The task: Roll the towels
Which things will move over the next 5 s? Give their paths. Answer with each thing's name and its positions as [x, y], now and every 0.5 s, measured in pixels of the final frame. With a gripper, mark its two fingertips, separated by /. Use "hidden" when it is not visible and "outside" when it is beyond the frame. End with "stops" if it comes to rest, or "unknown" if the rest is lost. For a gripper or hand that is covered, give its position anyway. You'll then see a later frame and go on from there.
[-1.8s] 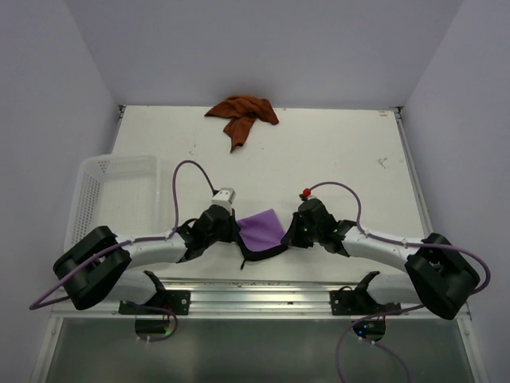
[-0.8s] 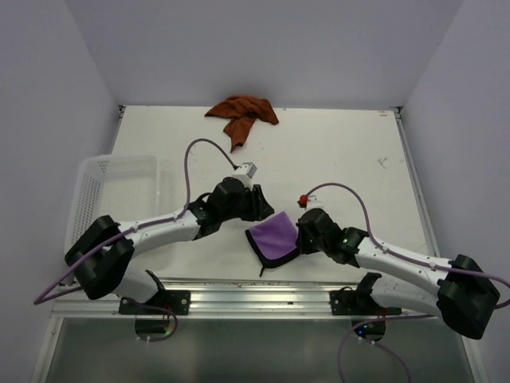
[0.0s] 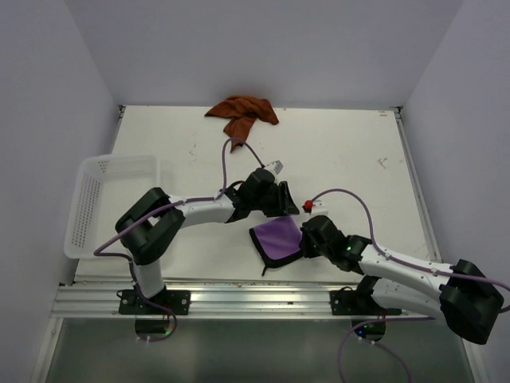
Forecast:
purple towel with black trim: [278, 240] [279, 240] [280, 237] [282, 234] [283, 233] [278, 237] [270, 238] [261, 238] [258, 240] [255, 241] [252, 239]
robot's left gripper: [289, 213]/[298, 212] [283, 219]/[294, 218] [286, 215]/[298, 214] [292, 214]/[298, 214] [295, 214]/[295, 214] [288, 215]/[288, 215] [281, 215]/[281, 215] [273, 218]/[273, 218] [270, 220]/[270, 220] [267, 220]/[267, 220] [264, 214]/[264, 214]
robot's right gripper: [301, 245]/[301, 245] [301, 244]/[301, 244] [300, 242]/[300, 242] [301, 240]/[302, 240] [303, 240]/[303, 240] [298, 238]/[298, 238] [288, 243]/[288, 243] [278, 249]/[278, 249] [273, 254]/[273, 254] [268, 262]/[271, 255] [267, 273]/[275, 263]

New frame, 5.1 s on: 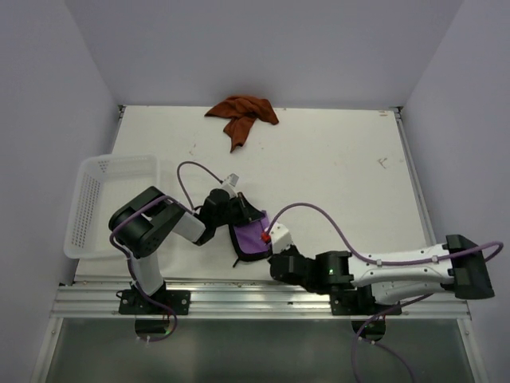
robot's left gripper: [264, 214]/[264, 214] [262, 216]/[262, 216] [262, 216]/[262, 216] [261, 217]/[261, 217] [261, 218]/[261, 218] [260, 218]/[260, 218] [253, 207]/[260, 205] [256, 200]/[263, 197] [257, 206]/[266, 203] [259, 211]/[270, 209] [262, 223]/[273, 221]
robot's right gripper: [272, 263]/[278, 258] [278, 234]/[283, 234] [270, 237]/[277, 239] [268, 240]/[275, 242] [261, 246]/[270, 247] [265, 249]/[267, 249] [270, 248]/[271, 248] stops

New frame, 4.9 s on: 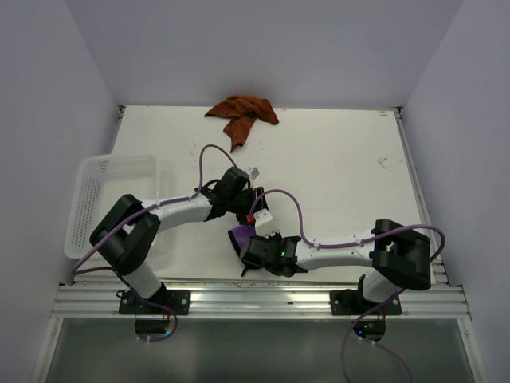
purple towel with black trim: [249, 243] [249, 243] [250, 243] [250, 243] [250, 243] [249, 246] [246, 250] [242, 248] [240, 247] [238, 247] [235, 248]
robot's left gripper: [262, 223]/[273, 221] [258, 226]/[269, 225] [259, 225]/[268, 225] [266, 225]/[266, 225] [260, 227]/[260, 227] [254, 230]/[254, 230] [250, 233]/[250, 233] [245, 229]/[245, 229] [242, 227]/[242, 227] stops
robot's right gripper: [272, 249]/[273, 248] [272, 248]/[273, 247] [271, 248]/[273, 247] [271, 249]/[272, 248] [269, 250]/[270, 250] [261, 258]/[261, 257] [256, 266]/[258, 261] [253, 281]/[260, 271] [266, 255]/[272, 253] [253, 254]/[262, 253] [249, 255]/[256, 255]

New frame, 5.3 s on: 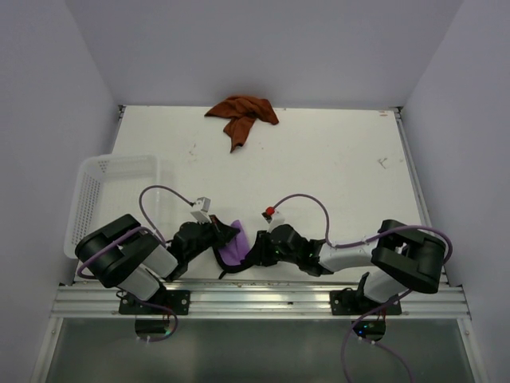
robot's left gripper: [238, 228]/[238, 228] [234, 221]/[241, 221] [239, 204]/[249, 202] [242, 220]/[252, 219] [239, 223]/[250, 222] [235, 229]/[242, 229] [237, 234]/[237, 234] [230, 232]/[230, 232] stops
robot's right gripper: [246, 258]/[249, 257] [251, 257]/[251, 257] [259, 257]/[259, 257] [262, 255]/[263, 255] [261, 255]/[262, 255] [260, 256]/[260, 256] [257, 260]/[259, 259] [248, 272]/[260, 261] [256, 252]/[269, 247] [251, 250]/[264, 247] [249, 256]/[260, 252]

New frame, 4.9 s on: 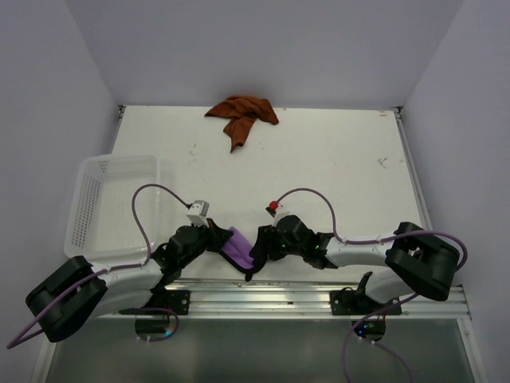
robot's left gripper: [231, 231]/[231, 231] [232, 231]/[232, 231] [225, 210]/[237, 209] [226, 215]/[238, 212] [232, 225]/[242, 222] [233, 238]/[242, 236] [237, 237]/[241, 236] [234, 236]/[237, 235] [234, 236]/[236, 236] [233, 236]/[235, 236] [230, 234]/[238, 233]
robot's right gripper: [250, 254]/[261, 251] [248, 262]/[251, 261] [248, 266]/[252, 263] [256, 258]/[259, 256] [259, 256]/[262, 254] [260, 256]/[262, 254] [257, 261]/[264, 253] [252, 267]/[268, 256] [251, 252]/[267, 246] [254, 258]/[261, 255] [254, 259]/[258, 257]

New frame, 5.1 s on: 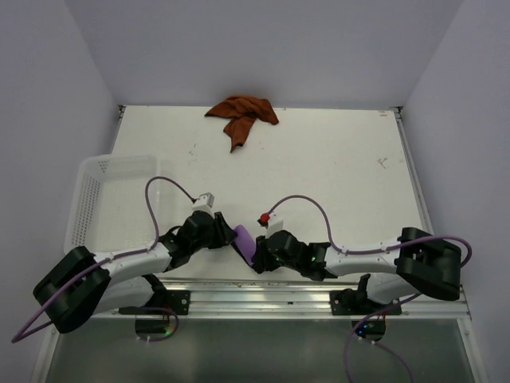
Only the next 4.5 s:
purple towel with black trim: [245, 245] [242, 245] [242, 245] [242, 245] [241, 244] [241, 244] [244, 242] [214, 227] [173, 207] [133, 187]
robot's left gripper: [226, 234]/[235, 233] [225, 224]/[237, 220] [230, 239]/[241, 233] [232, 245]/[243, 238] [232, 244]/[243, 238] [236, 244]/[240, 242] [238, 238]/[242, 236] [217, 223]/[221, 222] [195, 163]/[199, 161] [117, 182]/[118, 178]
robot's right gripper: [253, 259]/[257, 257] [252, 257]/[257, 255] [252, 255]/[257, 253] [246, 259]/[251, 256] [243, 260]/[249, 257] [240, 261]/[249, 256] [243, 264]/[263, 253] [266, 257]/[286, 247] [271, 252]/[293, 242] [274, 251]/[296, 241]

